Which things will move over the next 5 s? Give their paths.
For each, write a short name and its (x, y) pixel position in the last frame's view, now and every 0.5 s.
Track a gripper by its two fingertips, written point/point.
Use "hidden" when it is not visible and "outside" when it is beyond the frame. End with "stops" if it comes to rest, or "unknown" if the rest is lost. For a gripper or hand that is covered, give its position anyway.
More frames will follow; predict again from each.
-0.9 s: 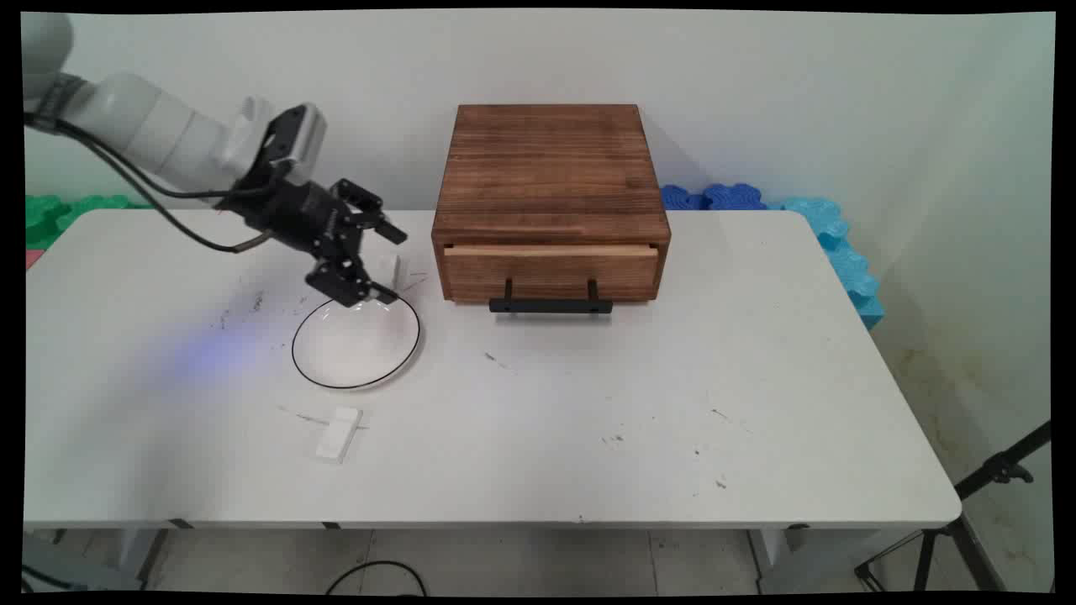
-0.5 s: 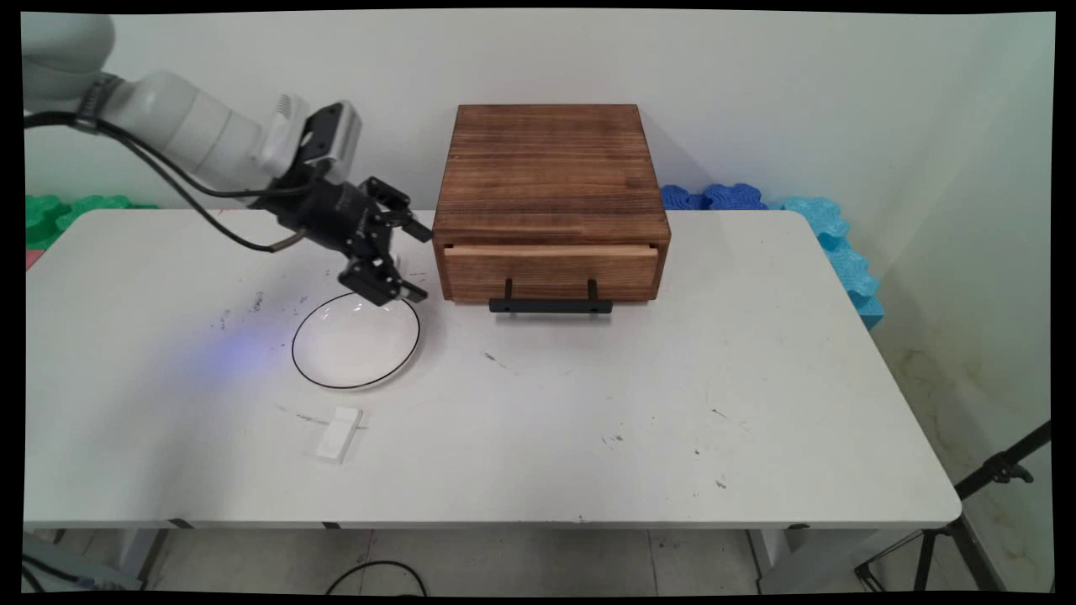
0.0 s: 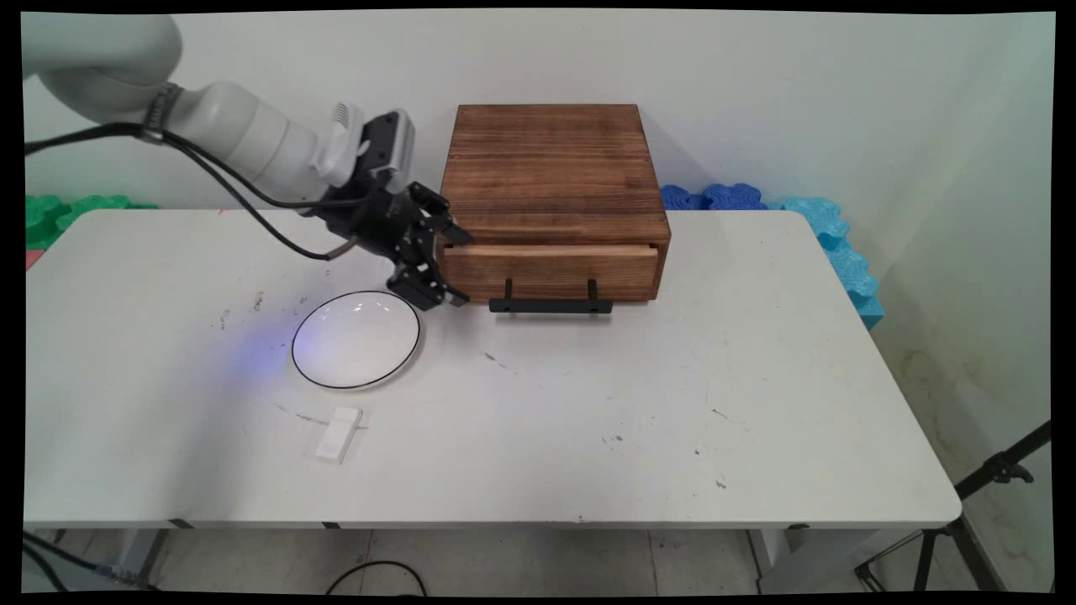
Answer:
wooden drawer with black handle: (550, 269) (550, 269) (550, 269) (550, 269) (550, 269) (550, 269) (550, 269) (551, 271) (551, 273) (552, 282) (554, 292)
black robot gripper: (469, 239)/(467, 299) (497, 247)/(494, 309) (521, 254)/(524, 315) (537, 266)/(543, 326) (543, 278)/(552, 335) (545, 285)/(554, 342) (548, 292)/(556, 347) (546, 297)/(556, 354) (545, 303)/(555, 361) (543, 318)/(552, 378) (540, 336)/(547, 399)

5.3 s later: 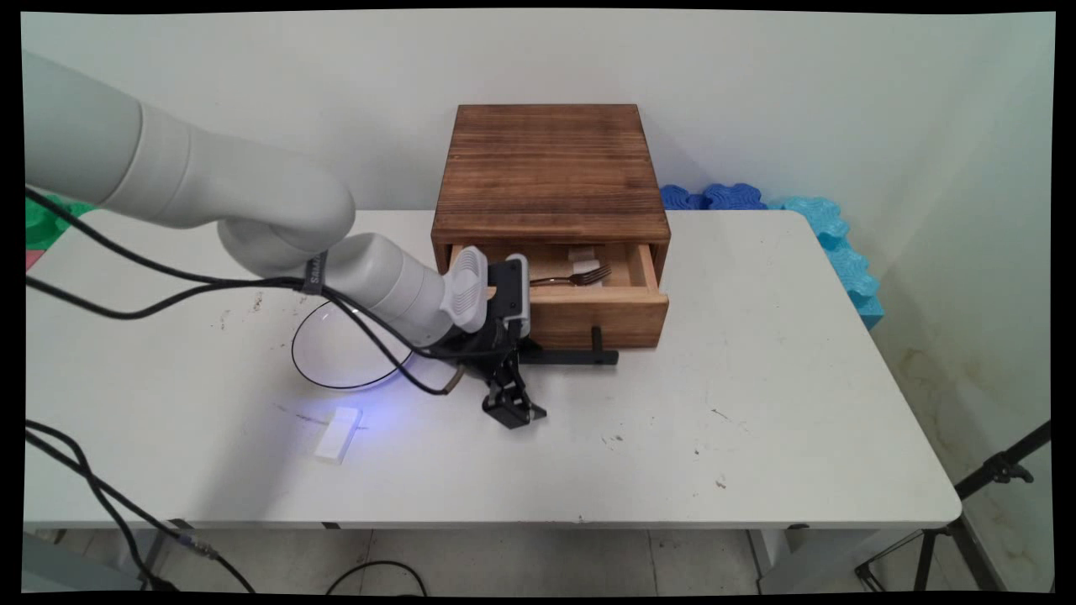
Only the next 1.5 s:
wooden drawer with black handle: (555, 299) (556, 312) (558, 324) (559, 336)
black robot gripper: (538, 348)/(545, 413) (537, 374)/(541, 445) (537, 399)/(540, 473) (538, 422)/(540, 500)

